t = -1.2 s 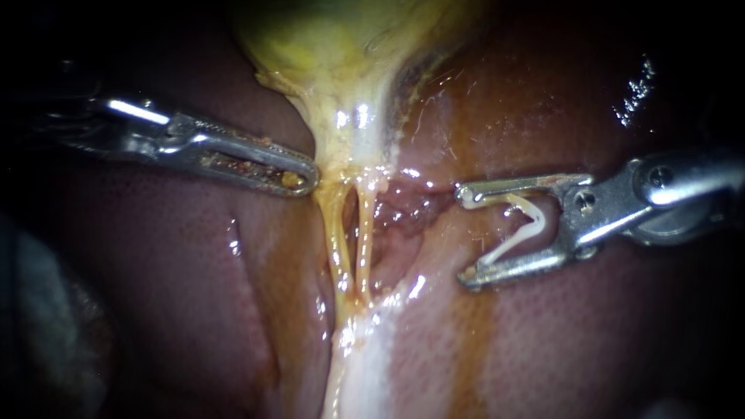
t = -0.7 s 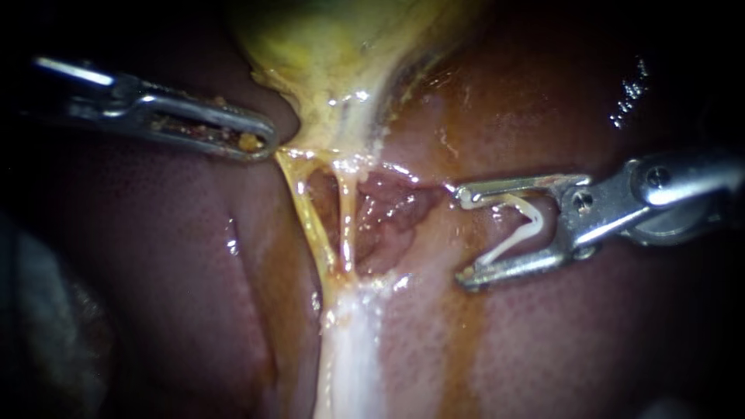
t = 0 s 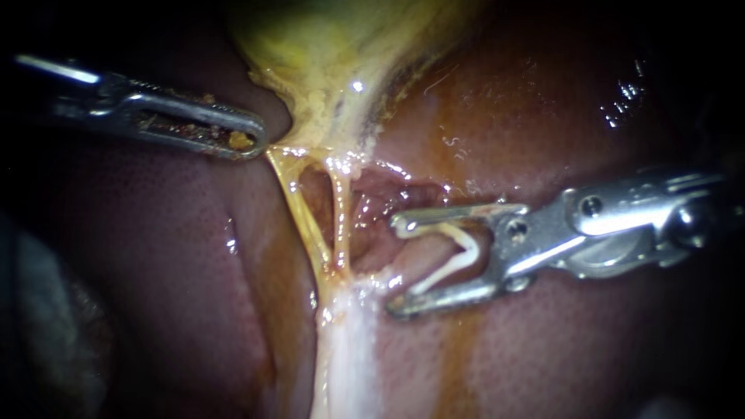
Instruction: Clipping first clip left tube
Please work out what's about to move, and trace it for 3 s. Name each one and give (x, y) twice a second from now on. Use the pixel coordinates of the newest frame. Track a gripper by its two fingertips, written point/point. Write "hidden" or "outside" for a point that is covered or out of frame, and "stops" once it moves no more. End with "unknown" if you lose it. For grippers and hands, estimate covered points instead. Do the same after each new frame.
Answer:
white surgical clip: (447, 257) (388, 255) (374, 256) (355, 262) (319, 285) (307, 305) (306, 294)
right gripper: (393, 222)/(388, 307) (338, 226)/(324, 306) (329, 228)/(316, 301) (314, 235)/(301, 302) (277, 259)/(266, 328) (261, 284)/(255, 348) (257, 293)/(257, 313)

